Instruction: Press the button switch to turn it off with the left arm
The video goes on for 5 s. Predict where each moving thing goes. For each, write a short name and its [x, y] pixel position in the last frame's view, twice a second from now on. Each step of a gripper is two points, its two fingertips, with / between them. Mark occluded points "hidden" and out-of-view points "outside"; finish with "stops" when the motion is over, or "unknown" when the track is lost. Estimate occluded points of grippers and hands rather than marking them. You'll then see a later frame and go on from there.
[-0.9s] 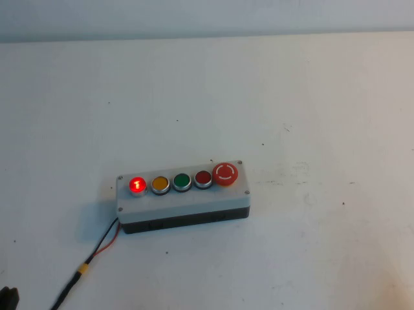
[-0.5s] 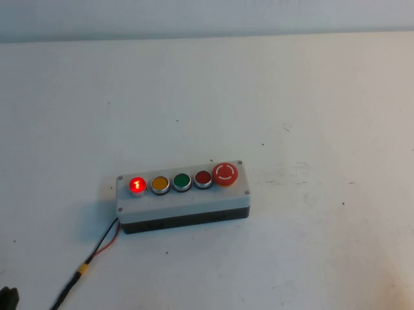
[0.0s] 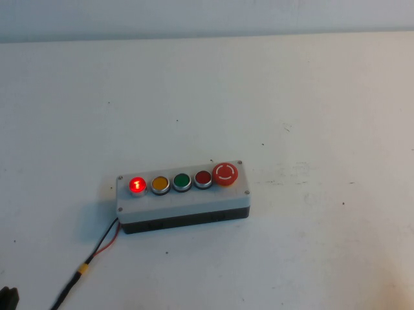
robot's left gripper: [10, 298]/[10, 298] [17, 281]/[17, 281] [1, 254]/[1, 254] [56, 207]/[56, 207] [132, 175]/[132, 175] [132, 177]/[132, 177] [134, 179]/[134, 179] [134, 186]/[134, 186] [135, 190]/[135, 190] [129, 144]/[129, 144] [64, 142]/[64, 142]

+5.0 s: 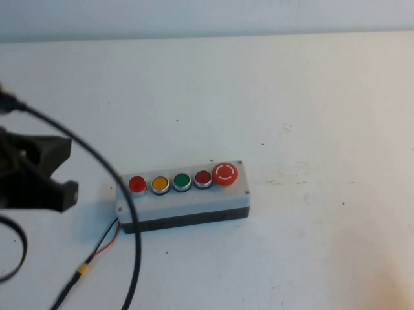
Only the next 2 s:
robot's left gripper: [64, 142]/[64, 142] [34, 225]/[34, 225] [27, 235]/[27, 235] outside [9, 298]/[9, 298]

